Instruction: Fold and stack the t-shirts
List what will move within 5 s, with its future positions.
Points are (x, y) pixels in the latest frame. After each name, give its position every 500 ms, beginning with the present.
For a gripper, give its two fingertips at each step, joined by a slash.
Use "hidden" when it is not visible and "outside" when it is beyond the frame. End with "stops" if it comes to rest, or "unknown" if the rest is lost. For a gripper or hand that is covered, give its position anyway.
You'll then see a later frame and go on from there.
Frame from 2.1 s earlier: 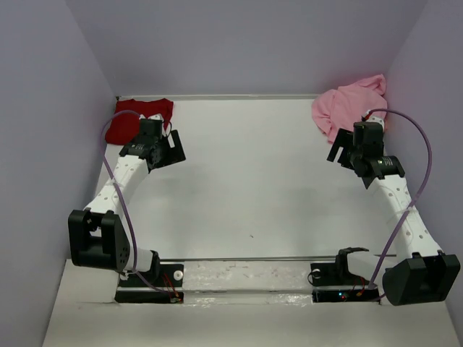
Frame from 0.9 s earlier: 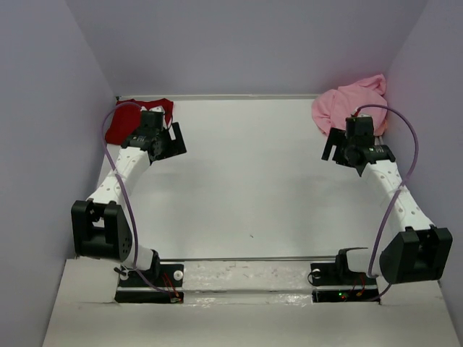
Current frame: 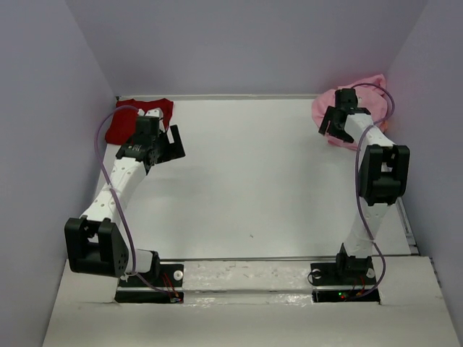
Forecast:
pink t-shirt: (350, 113) (350, 113) (350, 113) (344, 118) (263, 151) (241, 188) (241, 210) stops
robot's left gripper: (159, 157)/(182, 152) (160, 155)/(183, 150) (160, 154)/(183, 149) (164, 150)/(186, 145) (163, 140)/(186, 135) (162, 136)/(184, 130) (161, 138)/(183, 132) (159, 143)/(182, 136) (165, 167)/(185, 156) (168, 182)/(187, 169) (167, 184)/(186, 171)
robot's right gripper: (328, 134)/(346, 140) (337, 137)/(350, 142) (340, 141)/(340, 141) (313, 126)/(313, 126) (248, 120)/(248, 120) (282, 108)/(282, 108) (292, 146)/(293, 146) (277, 142)/(298, 145) (251, 176)/(268, 174) (232, 188)/(245, 185) (223, 183)/(235, 180)

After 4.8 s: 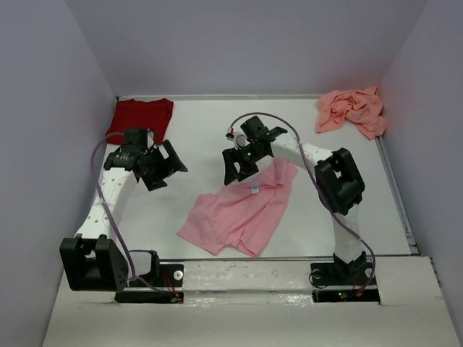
pink t-shirt: (242, 210) (242, 210) (242, 210) (238, 205) (216, 189) (216, 182) (219, 168) (223, 138) (227, 127) (229, 120) (228, 120)
robot's left gripper: (167, 183)/(186, 170) (166, 185)/(185, 172) (164, 184)/(184, 172) (160, 184)/(181, 172) (137, 172)/(156, 156) (152, 187)/(169, 172) (169, 193)/(183, 179) (174, 190)/(187, 177) (175, 171)/(188, 160) (185, 167)/(194, 155) (192, 173)/(199, 161)
robot's right gripper: (225, 184)/(237, 181) (224, 185)/(234, 182) (224, 188)/(229, 186) (221, 187)/(221, 187) (195, 123)/(195, 123) (208, 108)/(208, 108) (206, 88)/(206, 88) (226, 42)/(226, 42) (229, 32)/(229, 32) stops

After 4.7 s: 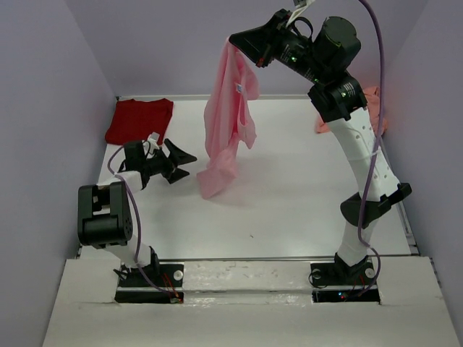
pink t-shirt: (228, 119) (227, 120) (227, 122) (227, 122) (226, 123) (227, 123) (228, 124) (231, 128) (220, 136) (197, 149) (174, 169)
robot's left gripper: (189, 171)/(196, 158) (188, 157)/(199, 150) (200, 159)/(212, 158) (188, 152)/(202, 156) (195, 155)/(207, 160) (209, 162)/(214, 165) (215, 153)/(215, 153) (211, 149)/(211, 149) (177, 124)/(177, 124) (158, 121)/(158, 121) (153, 139)/(153, 139)
robot's right gripper: (231, 33)/(231, 33) (229, 35)/(229, 35) (229, 36)/(229, 36) (229, 37)/(229, 37) (228, 37)/(228, 37) (228, 38)/(228, 38) (228, 38)/(228, 38) (240, 36)/(240, 36) (288, 53)/(288, 53) (305, 95)/(305, 95) (275, 133)/(287, 136)

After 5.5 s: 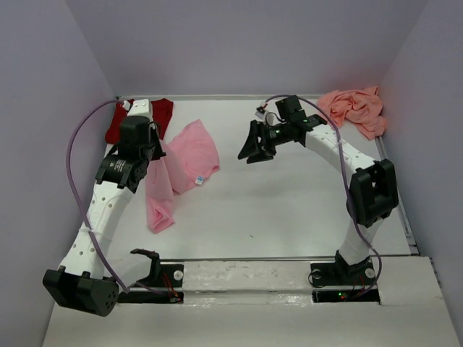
pink t-shirt: (177, 170) (177, 170) (177, 170) (177, 170) (177, 170) (176, 171) (175, 177) (174, 181) (181, 176) (198, 172) (220, 175)
robot's left gripper: (157, 144)/(157, 144) (156, 152)/(156, 152) (155, 158)/(155, 158) (154, 161)/(154, 161) (154, 161)/(154, 161) (153, 160)/(153, 160) (154, 160)/(154, 160) (153, 160)/(153, 160) (153, 158)/(153, 158) (156, 154)/(156, 154) (157, 153)/(157, 153)
robot's right gripper: (239, 157)/(247, 162) (216, 161)/(223, 164) (194, 172)/(202, 174) (184, 172)/(191, 173) (184, 174)/(191, 175) (189, 176)/(195, 176) (189, 186)/(193, 185) (191, 194)/(191, 194) (200, 180)/(200, 180) (230, 144)/(230, 144) (265, 147)/(265, 147)

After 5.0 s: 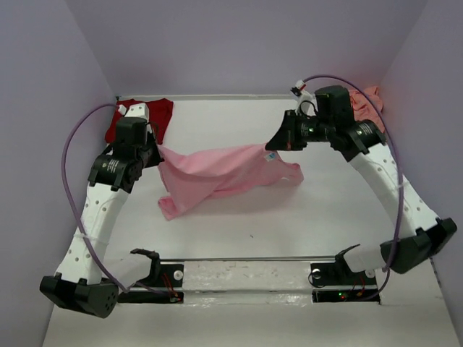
pink t-shirt: (221, 175) (250, 203) (240, 198) (233, 197) (234, 201) stops
robot's left gripper: (157, 153)/(157, 153) (161, 168)/(161, 168) (182, 149)/(182, 149) (201, 134)/(201, 134) (197, 153)/(197, 153) (197, 161)/(197, 161) (196, 169)/(196, 169) (199, 175)/(199, 175) (203, 177)/(203, 177) stops
robot's right gripper: (265, 147)/(265, 147) (296, 174)/(296, 174) (285, 179)/(285, 179) (285, 167)/(285, 167) (284, 203)/(284, 203) (267, 168)/(282, 170) (259, 173)/(272, 176) (245, 150)/(255, 154) (231, 147)/(240, 151) (220, 158)/(230, 161) (228, 161)/(228, 161)

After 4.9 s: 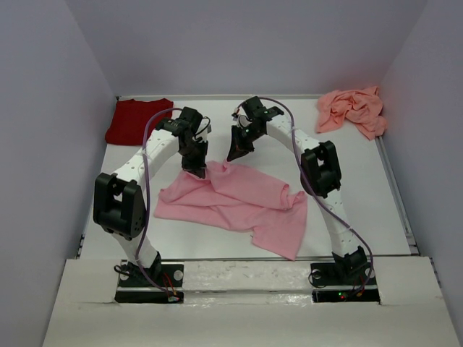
robot's right gripper: (228, 161)/(228, 161) (237, 152)/(237, 152) (218, 150)/(218, 150) (213, 193)/(229, 194) (219, 149)/(234, 155) (212, 156)/(224, 162) (204, 159)/(216, 164) (207, 167)/(207, 167) (211, 163)/(211, 163) (221, 150)/(229, 154) (212, 160)/(222, 165)

